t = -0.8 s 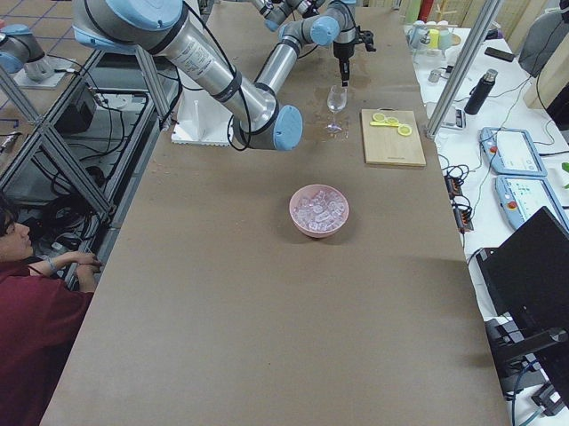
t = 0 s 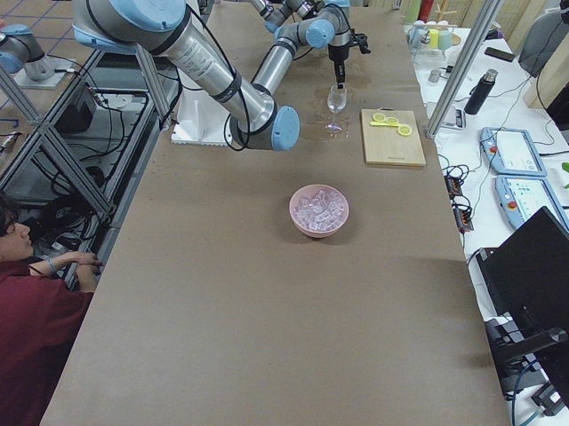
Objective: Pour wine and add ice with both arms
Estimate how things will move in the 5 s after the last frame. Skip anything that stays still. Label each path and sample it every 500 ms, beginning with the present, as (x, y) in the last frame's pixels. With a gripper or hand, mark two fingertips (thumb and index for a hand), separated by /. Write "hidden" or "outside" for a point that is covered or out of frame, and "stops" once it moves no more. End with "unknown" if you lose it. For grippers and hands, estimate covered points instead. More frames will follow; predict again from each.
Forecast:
clear ice cube: (340, 88) (339, 95) (337, 103) (336, 106) hidden hidden hidden (336, 106) stops
hand on the left: (94, 265)/(102, 264) (94, 265)/(102, 263) (94, 265)/(102, 263) (97, 261)/(105, 258) (103, 252)/(111, 248) (104, 250)/(113, 245) (102, 254)/(111, 249) (100, 257)/(109, 252) (100, 255)/(109, 250) outside outside
hand on the right: (87, 264)/(98, 267) (87, 264)/(98, 267) (88, 264)/(98, 267) (91, 259)/(102, 262) (98, 251)/(108, 251) (101, 248)/(110, 248) (99, 251)/(109, 251) (98, 254)/(108, 253) (99, 254)/(108, 253) (84, 240)/(83, 242) (68, 225)/(57, 230)
robot's left gripper: (328, 40)/(326, 42) (328, 41)/(326, 43) (329, 42)/(328, 44) (330, 42)/(328, 44) (331, 40)/(326, 45) (330, 36)/(323, 44) (329, 28)/(323, 35) (334, 10)/(329, 16) outside outside outside
robot's right gripper: (339, 85)/(340, 89) (340, 82)/(341, 90) (346, 78)/(349, 90) (355, 101)/(360, 115) (373, 148)/(382, 165) (376, 202)/(386, 225) (358, 247)/(364, 274) (363, 250)/(368, 278) (368, 248)/(371, 277) stops

